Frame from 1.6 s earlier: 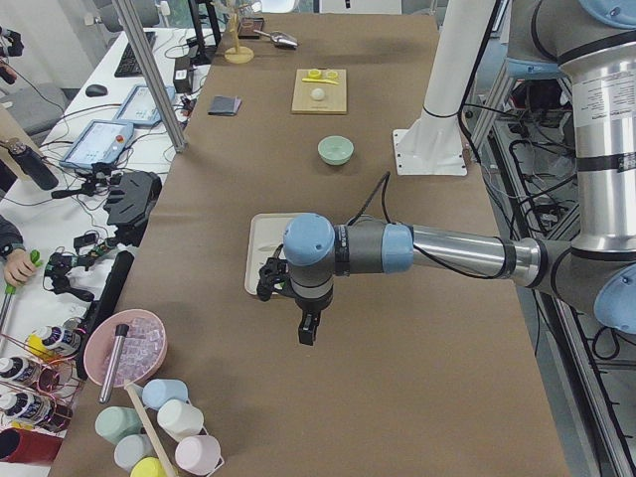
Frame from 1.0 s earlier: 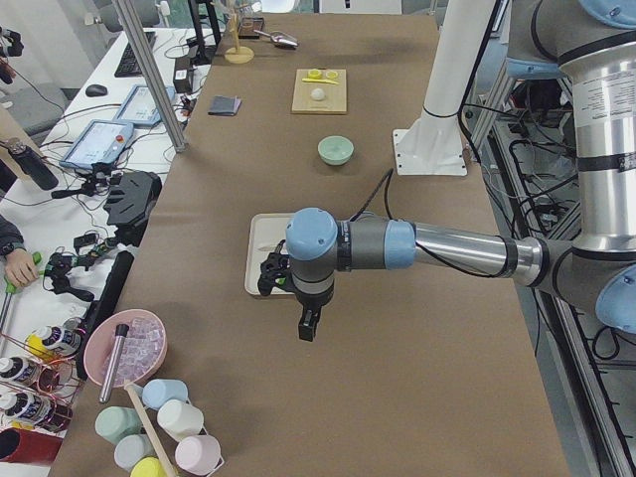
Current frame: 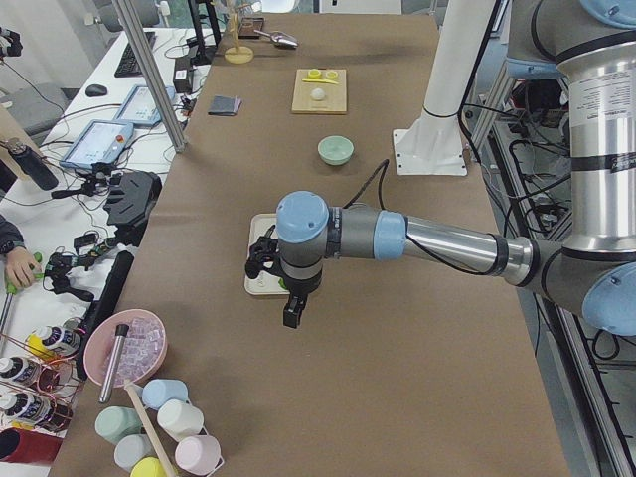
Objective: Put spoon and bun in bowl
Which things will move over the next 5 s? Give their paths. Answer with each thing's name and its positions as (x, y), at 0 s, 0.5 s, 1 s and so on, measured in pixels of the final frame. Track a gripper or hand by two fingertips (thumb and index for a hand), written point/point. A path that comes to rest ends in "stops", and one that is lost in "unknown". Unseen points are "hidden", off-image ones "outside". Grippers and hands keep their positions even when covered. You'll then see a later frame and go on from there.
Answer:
robot's left gripper: (294, 322)/(308, 288) (265, 305)/(285, 274) (267, 281)/(283, 250) (271, 263)/(282, 234) (273, 246)/(279, 222) (271, 253)/(275, 233) (271, 257)/(274, 241) (270, 253)/(272, 238) (269, 252)/(271, 239) stops
robot's right gripper: (334, 6)/outside (323, 8)/outside (317, 29)/(313, 22) (313, 51)/(312, 44) (314, 67)/(314, 59) stops

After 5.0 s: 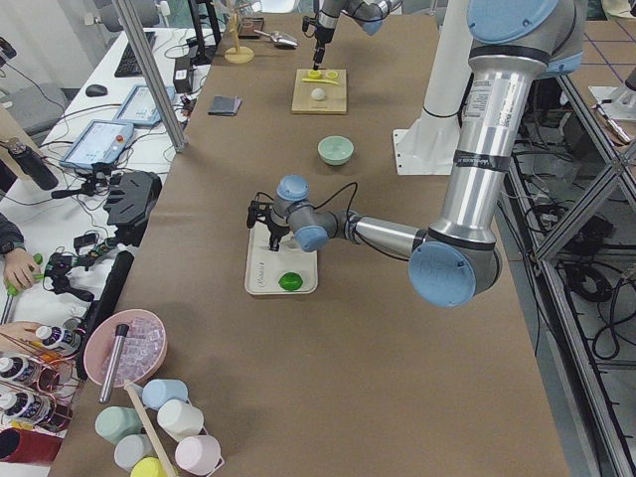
white spoon: (279, 247) (288, 220) (297, 192) (313, 160) (324, 142) (323, 146) stops
hand on the left: (42, 325)/(41, 338) (41, 326)/(41, 339) (39, 327)/(41, 340) (39, 328)/(41, 341) (39, 328)/(40, 341) (38, 329)/(38, 340) (38, 329)/(36, 340) (35, 329)/(31, 339) (32, 329)/(27, 338) (31, 330)/(25, 341) (30, 331)/(23, 343)
robot's left gripper: (271, 249)/(272, 244) (272, 232)/(272, 228) (287, 199)/(287, 195) (308, 159)/(307, 156) (324, 140)/(323, 136) (326, 142)/(325, 138) (326, 149)/(324, 140) (320, 153)/(318, 134) (308, 169)/(309, 149) stops
robot's right gripper: (315, 71)/(315, 62) (315, 71)/(315, 62) (315, 71)/(315, 62) (314, 76)/(315, 67) (316, 86)/(318, 75) (317, 88)/(319, 76) (317, 88)/(319, 76) (318, 89)/(320, 77) (323, 96)/(324, 85) (322, 97)/(322, 89) (320, 92)/(320, 91)

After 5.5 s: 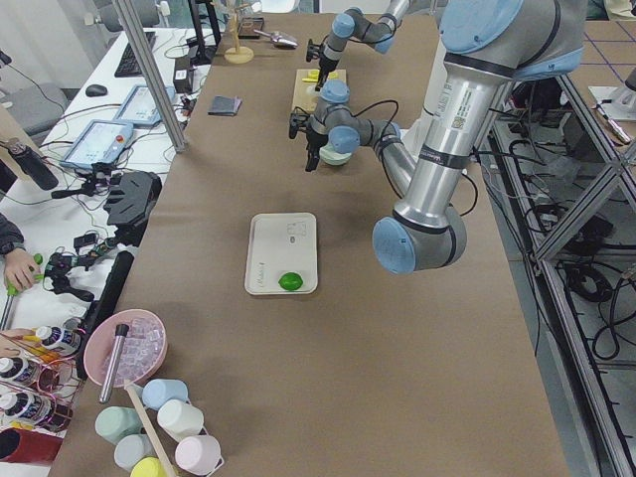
white bun: (314, 91) (328, 103) (342, 114) (349, 124) hidden hidden hidden hidden (339, 147) stops
hand on the left: (30, 332)/(22, 346) (31, 334)/(24, 347) (32, 335)/(26, 348) (33, 336)/(27, 348) (32, 336)/(26, 347) (32, 332)/(27, 342) (33, 330)/(29, 339) (34, 331)/(31, 339) (35, 331)/(33, 340) stops
robot's left gripper: (308, 171)/(309, 152) (308, 171)/(309, 151) (299, 175)/(302, 156) (290, 184)/(294, 165) (288, 186)/(293, 167) (287, 187)/(292, 168) (267, 213)/(276, 194) (253, 274)/(267, 250) (266, 322)/(276, 289) (279, 337)/(290, 303) (287, 341)/(297, 306)
robot's right gripper: (317, 91)/(317, 90) (322, 98)/(322, 97) (343, 114)/(343, 113) (345, 132)/(346, 131) (339, 142)/(340, 141) (336, 141)/(338, 128) (310, 112)/(311, 97) (296, 63)/(294, 52) (315, 23)/(310, 14) (331, 7)/outside (338, 4)/outside

